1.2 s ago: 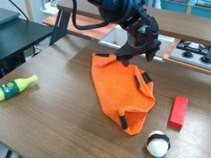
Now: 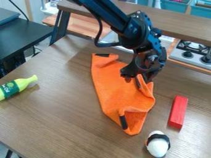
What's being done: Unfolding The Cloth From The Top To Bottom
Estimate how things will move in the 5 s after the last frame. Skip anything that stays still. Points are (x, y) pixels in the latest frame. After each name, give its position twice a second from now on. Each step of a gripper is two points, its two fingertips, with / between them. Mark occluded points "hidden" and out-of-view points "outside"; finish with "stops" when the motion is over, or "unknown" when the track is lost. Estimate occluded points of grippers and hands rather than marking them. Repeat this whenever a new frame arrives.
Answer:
orange cloth: (121, 92) (121, 92) (121, 92) (121, 92) (121, 92) (121, 92) (121, 92) (115, 93) (109, 95) (102, 97) (98, 98)
robot gripper: (128, 82)/(147, 82) (134, 85)/(145, 85) (138, 88)/(144, 87) (138, 89)/(144, 88) (130, 89)/(136, 88) (111, 88)/(116, 87) (91, 88)/(97, 86) (78, 87)/(83, 85) (65, 86)/(70, 84) (51, 86)/(57, 84) (55, 78)/(67, 78)

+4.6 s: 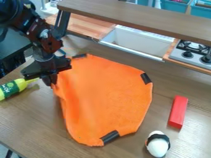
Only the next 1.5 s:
orange cloth: (101, 97) (98, 98) (95, 98) (93, 98)
robot gripper: (49, 86)/(54, 84) (57, 76)/(70, 77) (66, 67)/(85, 69) (72, 59)/(97, 63)

